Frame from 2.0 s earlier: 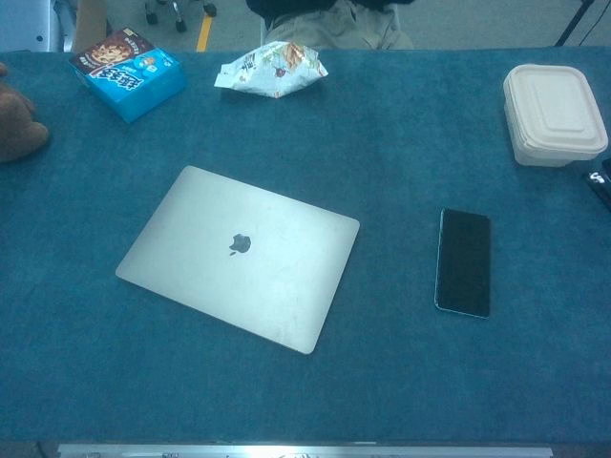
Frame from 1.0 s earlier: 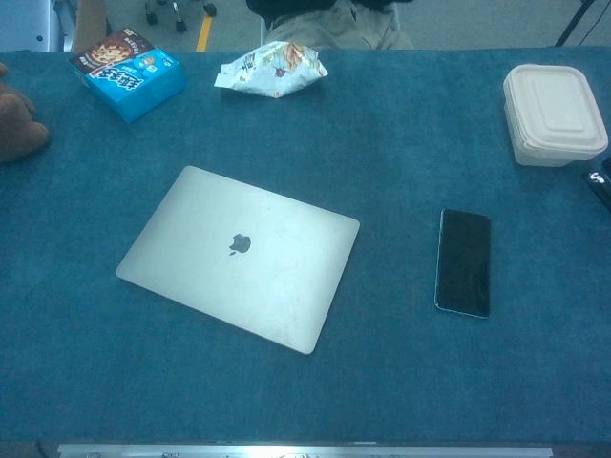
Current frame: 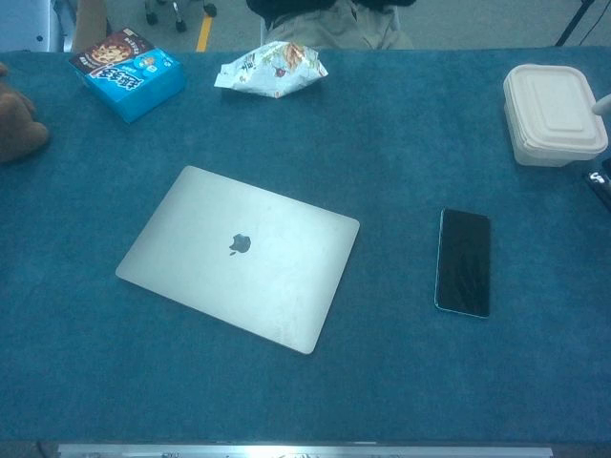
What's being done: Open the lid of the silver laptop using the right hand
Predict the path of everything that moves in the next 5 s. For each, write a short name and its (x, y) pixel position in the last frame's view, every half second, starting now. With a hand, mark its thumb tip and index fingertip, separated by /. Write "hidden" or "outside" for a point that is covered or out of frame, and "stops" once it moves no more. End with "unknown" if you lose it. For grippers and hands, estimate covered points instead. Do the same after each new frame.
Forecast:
silver laptop: (241, 253) (241, 253) (241, 253) (241, 253) (241, 253) (241, 253) (241, 253) (241, 251) (246, 241) (255, 229) (258, 224)
right robot hand: (609, 183)/(594, 110) (541, 208)/(514, 136) (442, 253)/(393, 167) (354, 291)/(285, 187) (302, 323)/(224, 233) (281, 344)/(197, 267) (276, 349)/(194, 277) (277, 349)/(199, 277) (295, 330)/(220, 254) (318, 303)/(248, 223) (323, 295)/(257, 212)

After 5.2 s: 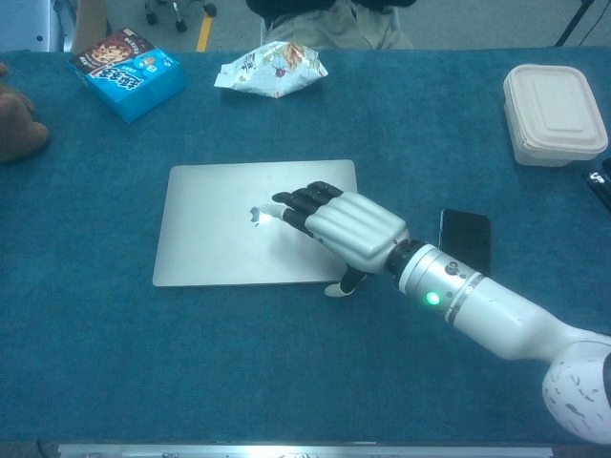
silver laptop: (260, 222) (260, 222) (260, 222) (260, 222) (259, 221) (255, 210) (252, 200) (252, 192) (251, 184) (253, 182) (255, 180)
right robot hand: (326, 292)/(261, 208) (331, 288)/(272, 201) (294, 290)/(235, 207) (271, 289)/(214, 214) (261, 289)/(204, 214) (249, 271)/(200, 215) (244, 251)/(191, 194) (243, 228)/(188, 170) (242, 208)/(186, 148) (244, 199)/(189, 138) (246, 192)/(193, 130)
left robot hand: outside outside outside outside outside outside outside outside (28, 286)/(74, 219) (74, 289)/(121, 226) (115, 289)/(159, 233)

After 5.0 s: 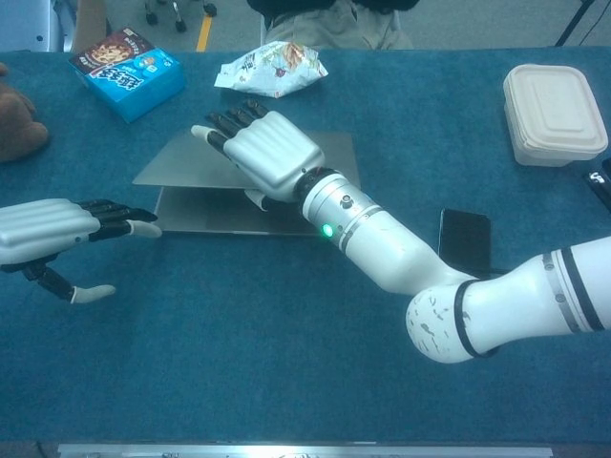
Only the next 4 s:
silver laptop: (255, 180) (257, 179) (259, 176) (260, 167) (259, 146) (258, 128) (258, 120) stops
right robot hand: (246, 192)/(193, 130) (249, 185)/(196, 122) (256, 167)/(205, 102) (268, 132)/(222, 64) (281, 85)/(239, 18) (299, 45)/(259, 0) (319, 23)/(281, 0) (336, 11)/(300, 0) (347, 11)/(315, 0)
left robot hand: (115, 289)/(159, 233) (139, 290)/(183, 237) (153, 298)/(195, 247) (157, 300)/(198, 249) (158, 301)/(199, 250) (157, 302)/(197, 251) (154, 302)/(195, 252) (141, 288)/(181, 236) (99, 235)/(135, 173)

